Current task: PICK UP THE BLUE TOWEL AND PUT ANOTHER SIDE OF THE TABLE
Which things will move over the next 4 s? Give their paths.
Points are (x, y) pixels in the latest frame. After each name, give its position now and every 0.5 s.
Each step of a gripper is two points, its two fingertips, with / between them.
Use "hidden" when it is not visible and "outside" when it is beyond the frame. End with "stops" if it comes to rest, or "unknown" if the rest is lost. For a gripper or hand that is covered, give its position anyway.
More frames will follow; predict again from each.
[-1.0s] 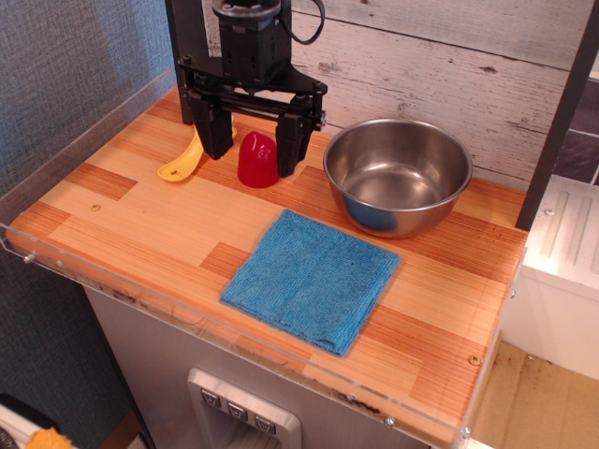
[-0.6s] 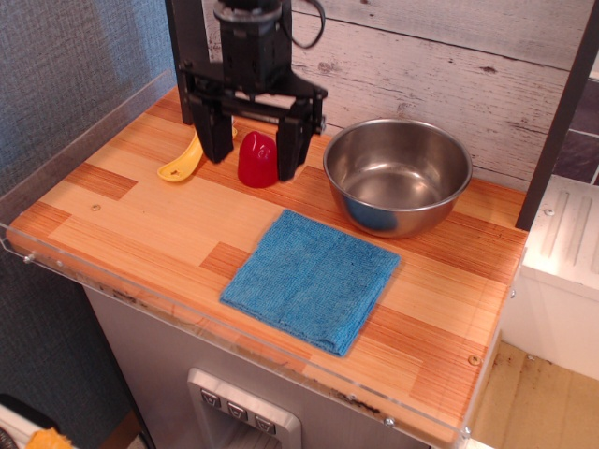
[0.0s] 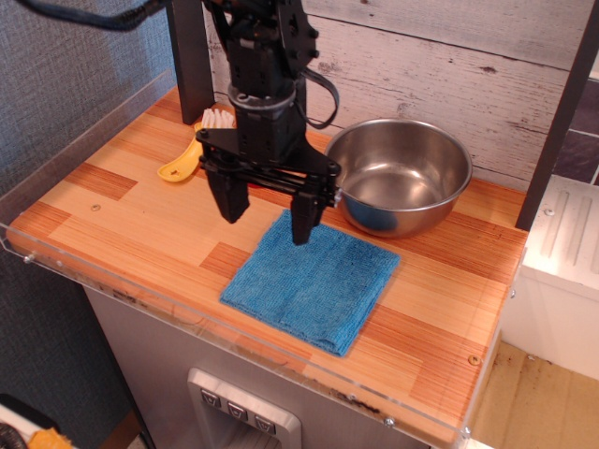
blue towel: (312, 280) (312, 280) (312, 280) (294, 269) (277, 258) (216, 248) (186, 240) stops
black gripper: (233, 221)/(300, 243) (256, 243)/(323, 267) (264, 272)/(328, 302) (249, 266)/(309, 292) (234, 260)/(290, 282) (187, 245)/(239, 266) (176, 225)/(224, 251) (189, 178)/(240, 202) (204, 163)/(264, 185)

